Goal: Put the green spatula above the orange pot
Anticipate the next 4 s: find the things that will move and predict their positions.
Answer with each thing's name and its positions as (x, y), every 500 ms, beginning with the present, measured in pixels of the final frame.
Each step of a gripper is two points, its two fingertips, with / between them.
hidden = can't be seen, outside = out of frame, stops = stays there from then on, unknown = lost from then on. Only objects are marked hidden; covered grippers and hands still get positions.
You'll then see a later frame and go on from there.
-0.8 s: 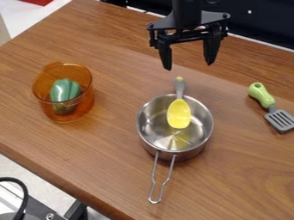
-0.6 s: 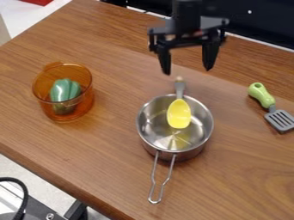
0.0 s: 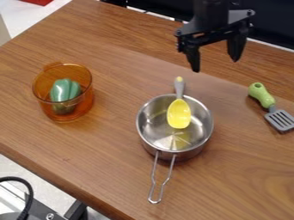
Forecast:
green-handled spatula: (272, 108) (272, 108) (272, 108) (272, 108) (270, 104) (259, 93) (216, 63) (166, 58) (126, 65)
black robot gripper: (196, 72)/(235, 62) (236, 93)/(271, 82) (244, 97)/(271, 88) (251, 102)/(271, 94) (249, 99)/(268, 92) (238, 91)/(256, 84) (196, 64)/(211, 57) (147, 60)/(161, 53) (108, 67)/(123, 60)

